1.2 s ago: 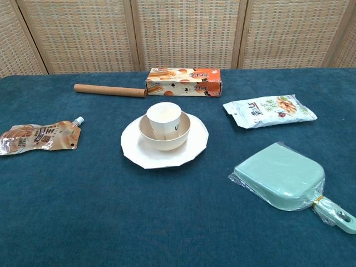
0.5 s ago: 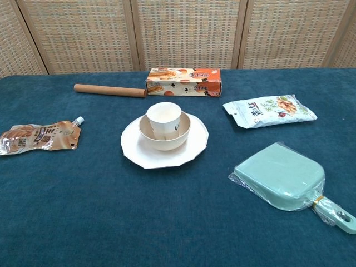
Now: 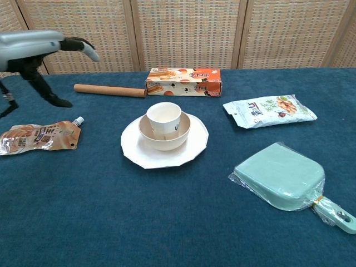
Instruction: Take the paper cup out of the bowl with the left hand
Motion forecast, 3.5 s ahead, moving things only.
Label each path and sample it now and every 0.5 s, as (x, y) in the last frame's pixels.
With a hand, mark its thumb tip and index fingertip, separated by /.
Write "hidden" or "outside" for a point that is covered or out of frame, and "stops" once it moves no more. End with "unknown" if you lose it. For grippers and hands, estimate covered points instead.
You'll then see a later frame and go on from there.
white paper cup: (165, 123) (165, 123) (165, 122) (151, 111) (103, 108) (61, 142) (59, 150) (59, 150)
left robot hand: (71, 105)/(98, 60) (130, 118)/(154, 84) (153, 124)/(172, 97) (142, 113)/(156, 91) (92, 110)/(109, 85) (47, 148)/(69, 117) (33, 162)/(69, 107) outside

